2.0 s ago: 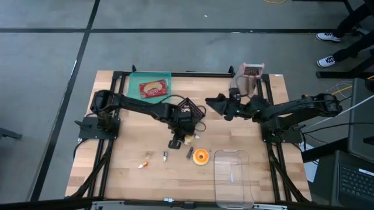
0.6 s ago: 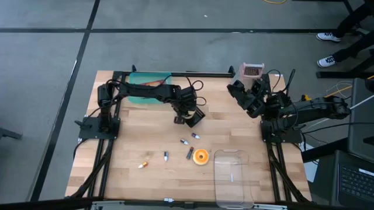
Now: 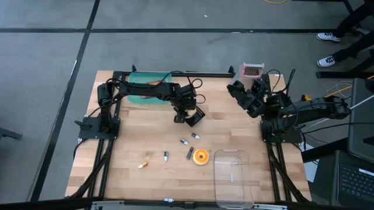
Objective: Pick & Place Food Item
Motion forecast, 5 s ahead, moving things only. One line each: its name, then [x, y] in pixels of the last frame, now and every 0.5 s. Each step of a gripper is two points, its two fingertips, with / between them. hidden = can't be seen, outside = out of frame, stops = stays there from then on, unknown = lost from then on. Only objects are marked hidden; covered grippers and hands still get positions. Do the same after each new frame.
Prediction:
black square basket: [191, 113] [190, 108] [189, 105] stops
robot's left gripper: [189, 109]/[188, 115] [188, 105]/[187, 112] [187, 104]/[186, 106] [188, 98]/[188, 98] [185, 98]/[185, 99] [186, 100]/[186, 101] [187, 101]/[186, 107] [189, 103]/[188, 112] [194, 122]/[192, 131] [196, 138]/[197, 147] [200, 147]/[201, 156]
robot's right gripper: [233, 91]/[227, 85] [233, 91]/[227, 85] [233, 91]/[227, 85] [233, 91]/[227, 85] [233, 91]/[227, 85] [233, 91]/[227, 86] [233, 92]/[227, 86] [233, 92]/[227, 86] [234, 100]/[227, 92] [234, 108]/[226, 101] [231, 108]/[224, 101]

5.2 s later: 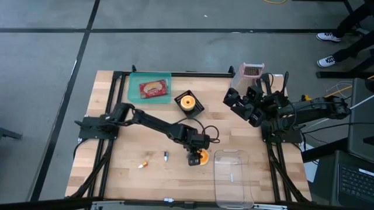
wide orange spool: [201, 157] [204, 154] [209, 149] [205, 127] [204, 104] [205, 88] [202, 85] [193, 92] [186, 98] stops
robot's left gripper: [199, 148]/[199, 157] [199, 148]/[200, 156] [208, 145]/[209, 145] [206, 123]/[206, 124] [200, 100]/[200, 100] [204, 84]/[204, 84] [199, 73]/[199, 73] [184, 89]/[184, 89] [184, 98]/[184, 98] stops

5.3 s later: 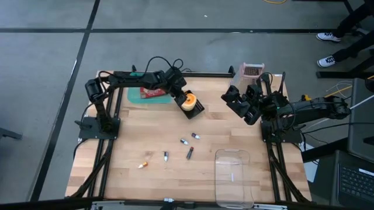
robot's left gripper: [187, 98]/[187, 98] [185, 94]/[188, 97] [181, 56]/[184, 59] [150, 58]/[151, 62] [158, 85]/[159, 89] [144, 87]/[145, 92] [140, 109]/[140, 113] [146, 115]/[146, 118] stops
robot's right gripper: [227, 102]/[221, 96] [227, 102]/[221, 95] [226, 98]/[221, 93] [225, 88]/[221, 83] [191, 92]/[190, 88] [176, 110]/[181, 103] [183, 127]/[189, 121] [196, 138]/[201, 132] [193, 135]/[197, 130] [192, 140]/[196, 136] [183, 141]/[184, 140]

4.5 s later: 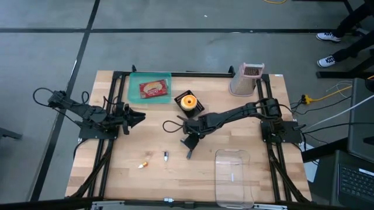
robot's right gripper: [192, 140]/[196, 136] [183, 141]/[184, 140] [165, 138]/[166, 137] [195, 152]/[196, 151] [225, 179]/[227, 178] [222, 180]/[231, 177] [202, 145]/[208, 146] [184, 142]/[191, 143] [184, 146]/[191, 147] [183, 150]/[190, 150] [185, 153]/[192, 154]

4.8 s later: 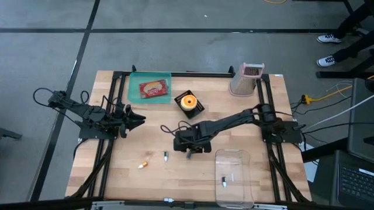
dark slim tube: [190, 153] [189, 153] [184, 143] [183, 133] hidden hidden hidden [228, 180] stops
robot's left gripper: [146, 118]/[146, 122] [146, 119]/[146, 122] [146, 119]/[146, 122] [146, 119]/[146, 122] [146, 119]/[146, 122] [146, 119]/[146, 122] [146, 116]/[146, 120] [153, 122]/[155, 127] [171, 133]/[174, 139] [178, 134]/[182, 139] [177, 138]/[181, 143]
robot's right gripper: [184, 152]/[191, 152] [187, 154]/[192, 154] [179, 144]/[180, 144] [167, 123]/[167, 123] [216, 162]/[216, 162] [234, 186]/[235, 185] [229, 183]/[236, 179] [214, 149]/[220, 147] [215, 124]/[220, 121] [215, 123]/[218, 118] [216, 119]/[219, 113]

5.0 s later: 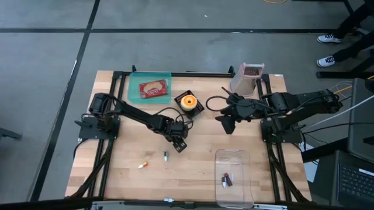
small dark bottle with white cap: hidden hidden hidden [219, 129] [232, 136] [234, 154] [228, 166] [219, 172] stops
dark slim tube: [228, 180] [228, 180] [228, 180] [228, 180] [228, 180] [228, 180] [230, 180] [239, 180] stops
robot's left gripper: [177, 138]/[181, 143] [176, 140]/[179, 145] [190, 138]/[191, 140] [220, 129]/[220, 131] [234, 133]/[233, 135] [234, 156]/[233, 158] [231, 164]/[230, 167] [240, 137]/[237, 140] [208, 86]/[206, 92] [172, 101]/[172, 108] [155, 137]/[152, 144]
robot's right gripper: [216, 119]/[219, 113] [215, 116]/[218, 111] [208, 106]/[211, 101] [262, 76]/[260, 68] [249, 94]/[250, 88] [258, 88]/[259, 83] [259, 87]/[260, 83] [261, 85]/[261, 81] [273, 94]/[269, 86] [260, 121]/[255, 113] [271, 121]/[264, 112]

